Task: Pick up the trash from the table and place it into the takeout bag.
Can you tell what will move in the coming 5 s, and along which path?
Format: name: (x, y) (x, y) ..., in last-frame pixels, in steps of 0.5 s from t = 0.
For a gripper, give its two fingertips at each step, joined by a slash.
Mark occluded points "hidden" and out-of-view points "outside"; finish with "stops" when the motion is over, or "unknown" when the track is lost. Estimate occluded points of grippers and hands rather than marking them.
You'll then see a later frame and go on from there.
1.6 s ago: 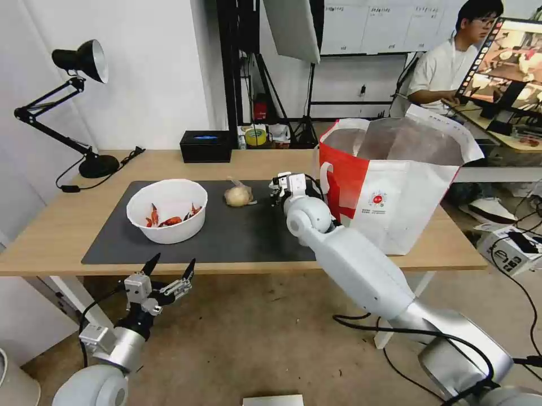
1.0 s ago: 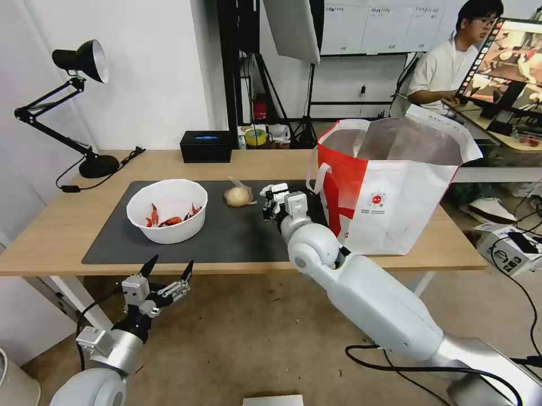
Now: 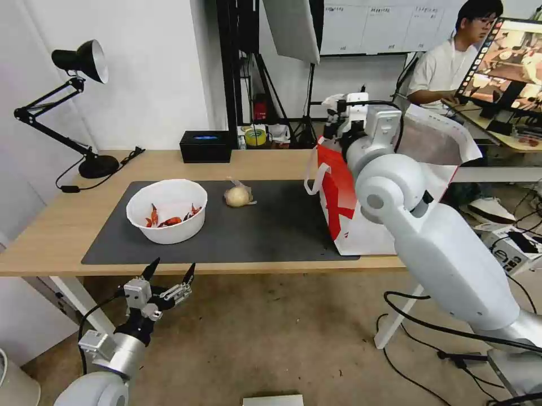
robot's right gripper: (335, 110)/(335, 110) (355, 117)/(346, 117) (369, 120)/(336, 120) (372, 125)/(330, 127) (372, 127)/(331, 130) (369, 127)/(328, 130) (335, 125)/(294, 128) (329, 169)/(292, 177) (330, 198)/(293, 207) (329, 231)/(293, 242) (328, 241)/(292, 252)

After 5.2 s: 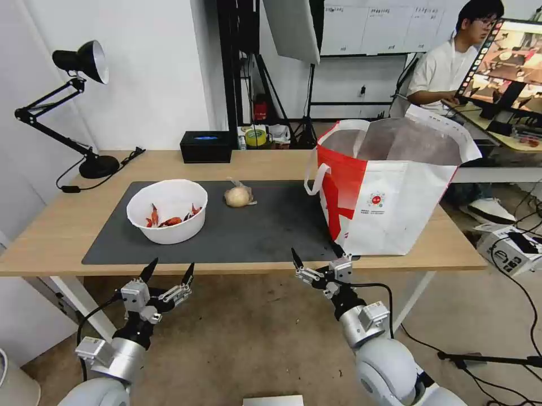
small plastic bag of food scraps: (239, 195) (239, 195) (239, 195) (239, 195) (239, 195) (239, 195) (239, 195) (239, 194) (240, 192) (248, 188) (256, 184)
robot's left gripper: (156, 261)/(194, 265) (159, 260)/(196, 264) (158, 261)/(195, 265) (153, 262)/(191, 265) (149, 260)/(188, 263) stops
robot's right gripper: (329, 241)/(293, 251) (316, 227)/(282, 237) (296, 201)/(265, 209) (272, 184)/(243, 191) (259, 184)/(231, 192) (254, 181)/(226, 190) (254, 185)/(227, 195) (250, 190)/(232, 197) (243, 194)/(238, 196) (241, 194)/(240, 194) (255, 188)/(254, 188)

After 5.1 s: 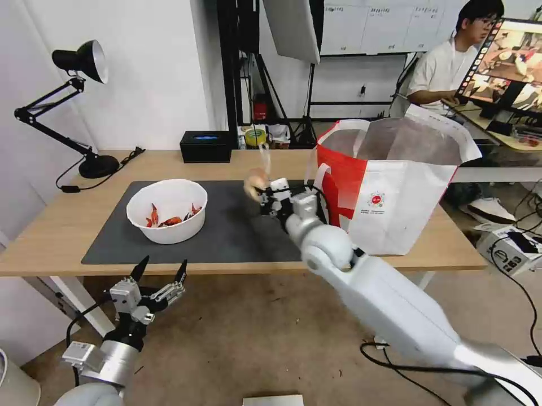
small plastic bag of food scraps: (257, 183) (279, 143) (321, 114) (363, 108) (373, 117) hidden hidden hidden hidden hidden hidden
robot's left gripper: (148, 259)/(187, 262) (148, 264)/(188, 266) (153, 266)/(192, 269) (153, 261)/(192, 265) (152, 260)/(191, 264) (152, 260)/(191, 263) (149, 259)/(190, 262) (135, 262)/(177, 264) stops
robot's right gripper: (259, 185)/(258, 186) (282, 143)/(281, 144) (327, 115)/(325, 115) (372, 115)/(370, 115) (385, 121)/(361, 123) (395, 122)/(353, 127) (378, 128)/(336, 133) (335, 169)/(295, 182) (340, 222)/(303, 236) (361, 252)/(322, 261) (363, 262)/(325, 270)

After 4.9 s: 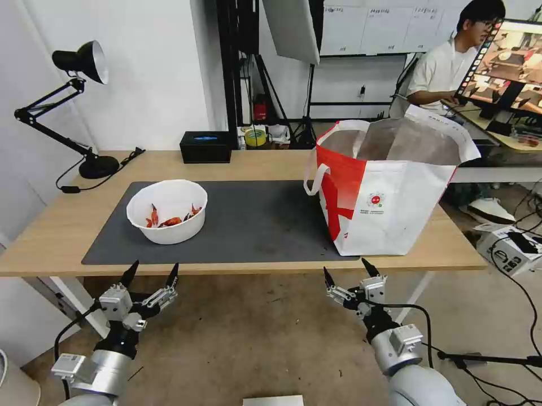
white bowl with crayfish shells: (167, 211) (167, 211) (167, 211) (167, 211) (167, 211) (167, 211) (167, 211) (167, 211) (166, 211) (170, 215) (185, 210)
robot's left gripper: (137, 264)/(178, 265) (130, 258)/(172, 260) (108, 215)/(148, 214) (113, 201)/(148, 200) (112, 199)/(146, 197) (114, 206)/(149, 202) (116, 213)/(149, 207) (119, 219)/(152, 212) (126, 222)/(148, 216) (142, 220)/(146, 219) (155, 204)/(155, 204)

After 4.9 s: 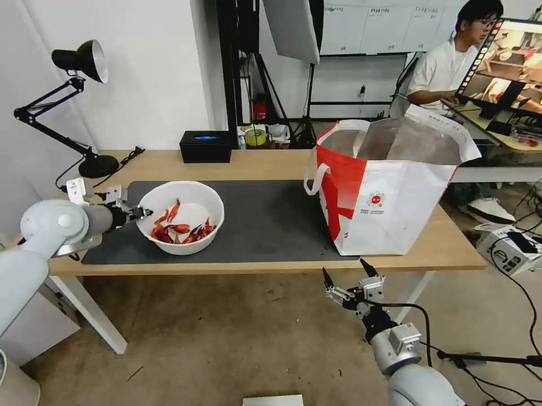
white bowl with crayfish shells: (180, 217) (204, 182) (245, 143) (297, 102) (336, 96) (359, 98) (371, 114) (382, 142) (362, 182) (362, 187) (362, 188)
robot's left gripper: (153, 208)/(153, 208) (169, 180)/(169, 180) (213, 129)/(214, 129) (259, 88)/(259, 88) (300, 93)/(300, 93) (321, 91)/(321, 91) (330, 103)/(330, 103) (346, 128)/(347, 128) (333, 142)/(353, 144) (306, 115)/(344, 113) (241, 145)/(274, 141)

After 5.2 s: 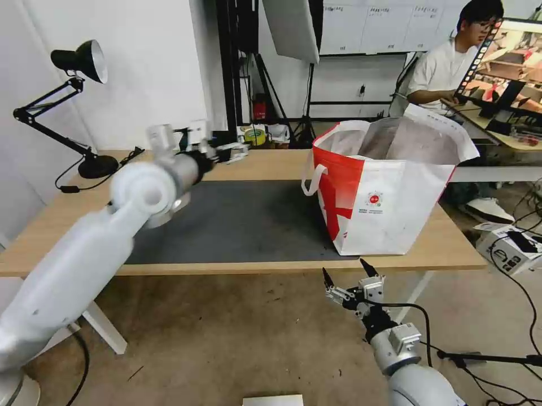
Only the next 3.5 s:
robot's left gripper: (212, 147)/(246, 144) (155, 185)/(190, 182) (124, 237)/(162, 232) (111, 254)/(151, 249) (114, 262)/(154, 257) stops

